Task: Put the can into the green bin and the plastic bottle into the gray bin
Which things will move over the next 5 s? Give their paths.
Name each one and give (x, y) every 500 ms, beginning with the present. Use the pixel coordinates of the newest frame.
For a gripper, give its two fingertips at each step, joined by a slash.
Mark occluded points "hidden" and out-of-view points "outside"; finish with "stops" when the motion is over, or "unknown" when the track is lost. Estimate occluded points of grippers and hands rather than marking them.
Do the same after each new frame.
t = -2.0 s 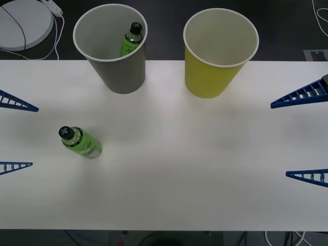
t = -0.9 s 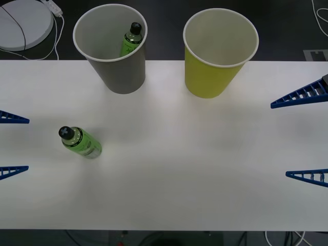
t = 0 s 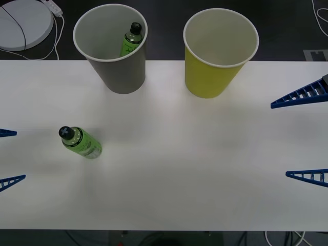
robot's left gripper: (24, 175)/(17, 135) (27, 179)/(14, 141) (33, 180)/(16, 146) (44, 182)/(25, 150) (58, 176)/(39, 146) (71, 168)/(50, 140) (77, 163)/(56, 136) (88, 158)/(67, 132) (94, 152)/(72, 127) (96, 148)/(73, 125) (100, 146)/(76, 124)

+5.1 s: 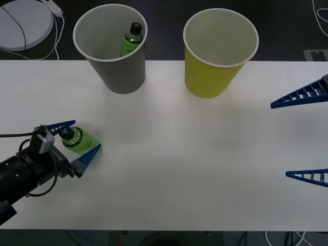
green-labeled plastic bottle with black cap: (81, 142) (81, 142) (82, 141) (80, 140) (73, 138) (69, 135) (59, 133) (44, 126) (35, 116) (31, 104) (26, 93)
robot's left gripper: (100, 146)/(76, 123) (97, 141)/(82, 127) (93, 136)/(86, 130) (92, 133)/(85, 128) (85, 130)/(77, 125) (81, 127)/(73, 122) (73, 127)/(65, 121) (59, 117)/(51, 111) (51, 108)/(43, 102) (43, 95)/(34, 88) (41, 82)/(32, 75)

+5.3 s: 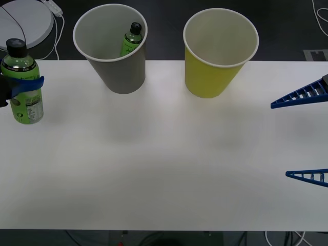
green-labeled plastic bottle with black cap: (23, 85) (30, 70) (36, 55) (48, 42) (58, 29) (67, 21) (70, 17) (72, 12) (79, 9) (89, 7) (93, 9)
robot's left gripper: (42, 77)/(33, 70) (46, 61)/(37, 54) (55, 47)/(47, 40) (67, 38)/(60, 31) (77, 28)/(71, 20) (88, 20)/(81, 11) (91, 17)/(86, 8) (92, 16)/(87, 7) outside (111, 2)/outside (114, 6)/outside

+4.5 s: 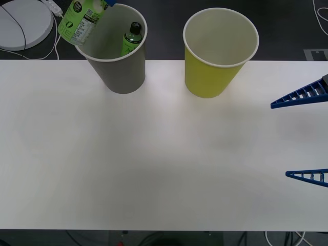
green-labeled plastic bottle with black cap: (90, 7) (93, 9) (92, 10) (94, 10) (102, 45) (112, 65) (114, 67) (117, 69) (119, 69) stops
robot's left gripper: (112, 3)/outside (114, 6)/outside (113, 7)/outside (114, 5)/outside (122, 14)/outside (119, 13)/outside (109, 21)/outside (93, 37)/(75, 7) (80, 57)/(62, 25) (76, 81)/(62, 49) (59, 109)/(54, 68)

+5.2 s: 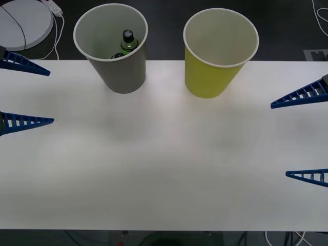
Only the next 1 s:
robot's left gripper: (52, 119)/(49, 76) (36, 142)/(38, 93) (26, 155)/(31, 103)

